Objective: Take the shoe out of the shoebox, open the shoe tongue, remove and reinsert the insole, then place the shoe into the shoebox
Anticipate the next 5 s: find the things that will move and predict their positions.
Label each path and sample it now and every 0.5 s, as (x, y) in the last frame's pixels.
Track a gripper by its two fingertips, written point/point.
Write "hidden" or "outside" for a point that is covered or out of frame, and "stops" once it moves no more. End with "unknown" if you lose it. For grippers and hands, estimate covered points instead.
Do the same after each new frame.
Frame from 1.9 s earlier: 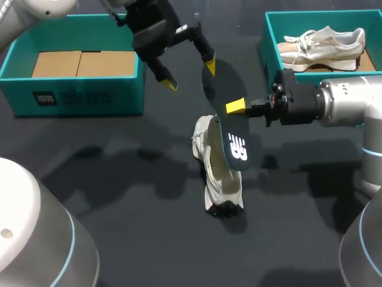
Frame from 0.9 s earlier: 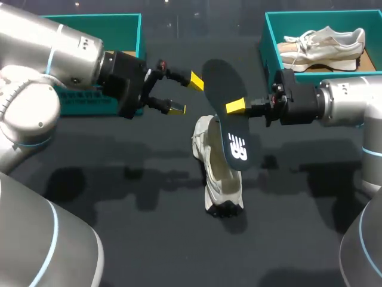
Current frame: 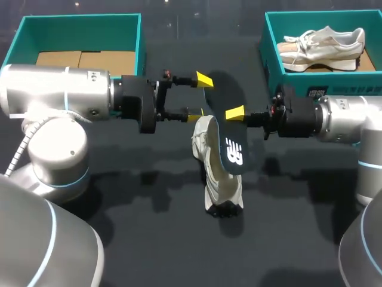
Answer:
black insole: (227, 121) (223, 121) (219, 121) (219, 122) (217, 123) (204, 135) (201, 146) (200, 156) (202, 166) (205, 172) (207, 169)
robot's left gripper: (211, 86)/(203, 112) (216, 92)/(209, 111) (221, 100)/(219, 108) (222, 104)/(221, 107) (221, 106)/(221, 107) (208, 117)/(207, 119) (202, 126)/(202, 128) (203, 133)/(203, 134) (211, 155)/(210, 157) (210, 160)/(210, 162) (210, 163)/(210, 166)
robot's right gripper: (225, 116)/(225, 118) (223, 118)/(223, 119) (214, 117)/(214, 118) (216, 116)/(215, 118) (226, 118)/(224, 126) (244, 116)/(239, 131) (250, 120)/(248, 128) (268, 141)/(268, 137) (285, 166)/(282, 150) (285, 175)/(282, 153) (272, 181)/(269, 155)

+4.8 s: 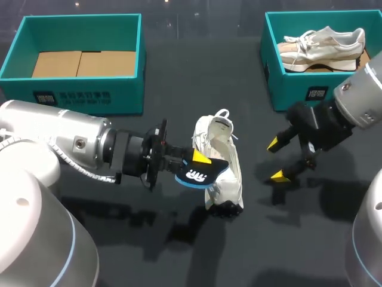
black insole: (205, 171) (211, 166) (214, 163) (216, 163) (218, 163) (220, 164) (225, 167) (224, 167) (223, 166) stops
robot's left gripper: (210, 165)/(210, 168) (214, 159)/(213, 162) (223, 163)/(223, 166) (226, 163)/(226, 166) (227, 162)/(226, 164) (230, 165)/(229, 167) (235, 168)/(235, 170) (233, 166)/(233, 168) (229, 167)/(229, 169) (225, 166)/(225, 168) (226, 165)/(226, 168)
robot's right gripper: (274, 181)/(270, 155) (273, 184)/(269, 157) (267, 191)/(261, 163) (255, 189)/(252, 162) (249, 188)/(247, 161) stops

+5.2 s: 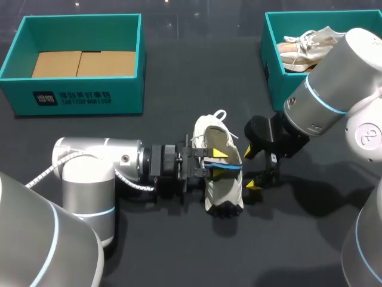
robot's left gripper: (227, 160)/(227, 170) (231, 159)/(231, 171) (232, 166)/(232, 168) (227, 164)/(227, 166) (229, 158)/(229, 169) (230, 167)/(230, 169) (228, 164)/(228, 166) (231, 158)/(230, 174) (227, 168)/(226, 170) (231, 166)/(230, 171) (231, 170)/(231, 172)

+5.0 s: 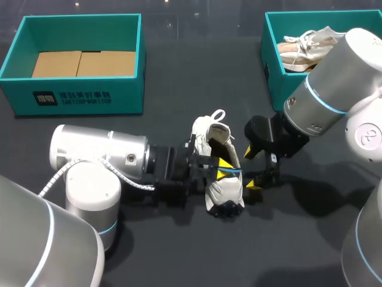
robot's left gripper: (231, 170)/(231, 172) (231, 168)/(230, 172) (234, 170)/(233, 173) (233, 169)/(233, 171) (231, 159)/(228, 173) (221, 160)/(216, 174) (206, 149)/(198, 162) (193, 138)/(183, 148) (186, 132)/(185, 132) (189, 132)/(189, 132) (195, 138)/(195, 138)
robot's right gripper: (250, 189)/(247, 162) (250, 189)/(247, 162) (250, 189)/(247, 162) (250, 189)/(247, 162) (250, 189)/(247, 162) (268, 186)/(267, 159) (287, 185)/(284, 158) (299, 183)/(298, 156) (325, 187)/(325, 159) stops

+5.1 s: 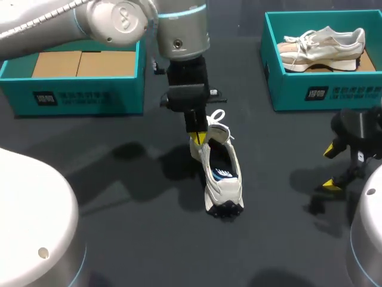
robot's left gripper: (201, 145)/(201, 145) (210, 159)/(210, 159) (207, 173)/(207, 173) (215, 179)/(215, 179) (223, 174)/(223, 174) (224, 189)/(224, 189) (224, 189)/(223, 189) (225, 197)/(225, 197) (225, 187)/(225, 187) (222, 173)/(222, 173) (221, 167)/(221, 167)

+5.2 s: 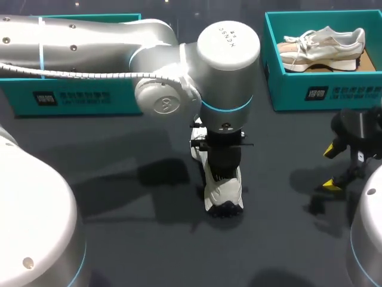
robot's left gripper: (221, 165)/(220, 165) (227, 163)/(209, 164) (234, 160)/(202, 163) (230, 143)/(201, 146) (224, 128)/(206, 130) (218, 120)/(204, 121) (218, 141)/(206, 142) (226, 154)/(217, 155) (222, 162)/(213, 163) (226, 146)/(212, 148) (232, 136)/(198, 146)

